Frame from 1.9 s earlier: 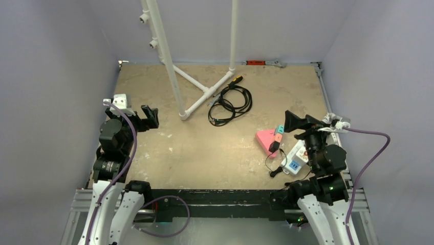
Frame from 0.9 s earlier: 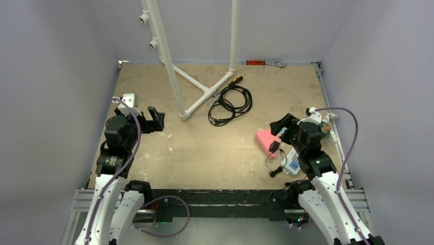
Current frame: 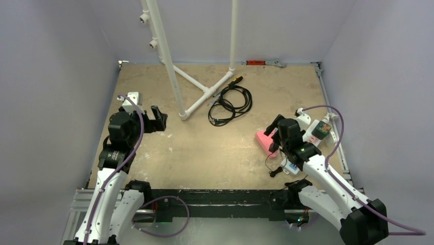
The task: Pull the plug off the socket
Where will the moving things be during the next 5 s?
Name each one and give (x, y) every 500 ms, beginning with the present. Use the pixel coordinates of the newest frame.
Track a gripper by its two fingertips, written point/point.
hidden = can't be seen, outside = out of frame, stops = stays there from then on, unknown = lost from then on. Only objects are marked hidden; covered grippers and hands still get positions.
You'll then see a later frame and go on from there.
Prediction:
pink triangular socket: (269, 142) (258, 142) (248, 143) (218, 162) (204, 170) (204, 170) (210, 167) (215, 164) stops
black plug with cord: (274, 148) (264, 148) (254, 148) (225, 164) (213, 171) (214, 171) (220, 168) (225, 166) stops
robot's left gripper: (145, 115)/(166, 114) (145, 115)/(166, 114) (147, 115)/(167, 115) (154, 116)/(173, 117) (168, 121)/(185, 126) (180, 134)/(195, 138) (186, 142)/(201, 145) (199, 152)/(211, 156) (202, 160)/(212, 163) (205, 162)/(213, 164) (207, 163)/(212, 165)
robot's right gripper: (268, 128)/(283, 137) (267, 134)/(279, 141) (252, 142)/(258, 143) (219, 161)/(224, 158) (203, 169)/(217, 161) (208, 172)/(219, 166) (212, 170)/(217, 168) (224, 164)/(229, 163) stops

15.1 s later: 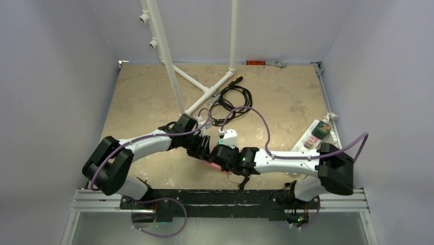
black plug with cord: (226, 162) (226, 162) (227, 161) (229, 160) (230, 149) (229, 132) (228, 120) (225, 120) (222, 123) (223, 130) (208, 126)
robot's left gripper: (205, 159)/(211, 161) (205, 159)/(211, 161) (205, 159)/(211, 160) (205, 158)/(211, 160) (204, 158)/(210, 160) (202, 132)/(212, 142) (222, 136)/(224, 149) (223, 133)/(226, 147) (227, 139)/(228, 142) (223, 138)/(223, 138) (211, 123)/(211, 123)
robot's right gripper: (224, 161)/(229, 160) (224, 162)/(229, 160) (225, 160)/(230, 159) (225, 159)/(230, 158) (229, 148)/(234, 147) (227, 126)/(232, 125) (227, 114)/(232, 113) (224, 113)/(229, 112) (221, 118)/(226, 117) (225, 120)/(230, 120) (234, 120)/(251, 121)

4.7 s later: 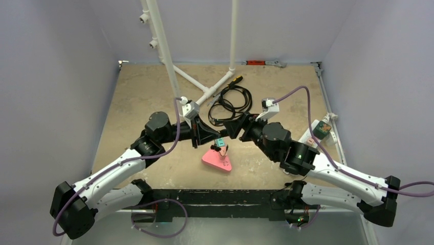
black plug with cord: (222, 133) (199, 122) (171, 111) (147, 104) (149, 99) (151, 103) (151, 104) hidden (151, 104) stops
robot's left gripper: (221, 134)/(221, 134) (202, 118)/(202, 119) (165, 107)/(166, 107) (144, 97)/(145, 97) (150, 96)/(150, 96) (148, 102)/(155, 100) (131, 97)/(149, 91) (149, 110)/(166, 107) (186, 145)/(200, 146) (195, 154)/(205, 154) (199, 157)/(209, 157)
robot's right gripper: (225, 121)/(238, 121) (240, 121)/(258, 123) (242, 123)/(262, 123) (230, 127)/(250, 123) (230, 129)/(249, 124) (229, 131)/(248, 127) (230, 135)/(249, 132) (221, 149)/(237, 145) (218, 155)/(232, 153) (215, 153)/(226, 152) (218, 153)/(228, 152)

